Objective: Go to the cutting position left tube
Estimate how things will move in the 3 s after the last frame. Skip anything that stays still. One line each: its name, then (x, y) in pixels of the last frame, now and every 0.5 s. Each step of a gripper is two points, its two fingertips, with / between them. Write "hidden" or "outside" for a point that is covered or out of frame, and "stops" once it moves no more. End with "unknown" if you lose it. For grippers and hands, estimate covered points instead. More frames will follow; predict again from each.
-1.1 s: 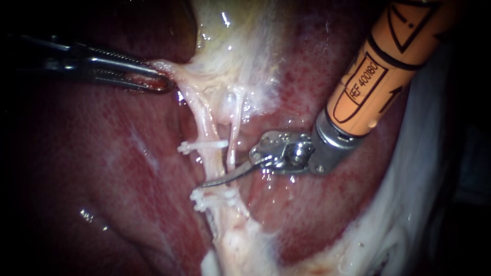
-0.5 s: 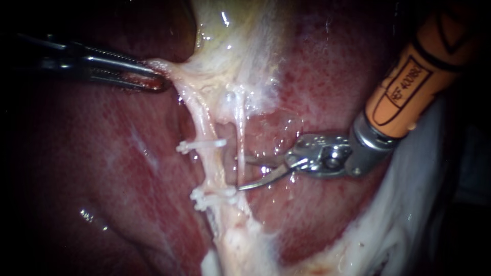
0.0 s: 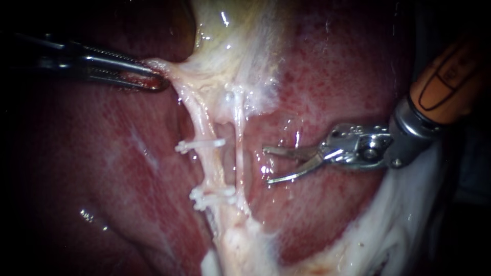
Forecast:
thick pale tube with white clips: (209, 153) (209, 153) (209, 153) (209, 153) (208, 154) (202, 155) (199, 156)
right gripper: (263, 149)/(267, 182) (229, 156)/(229, 188) (218, 158)/(214, 189) (208, 159)/(200, 191) (182, 159)/(182, 192) (164, 164)/(166, 195) (156, 167)/(160, 199)

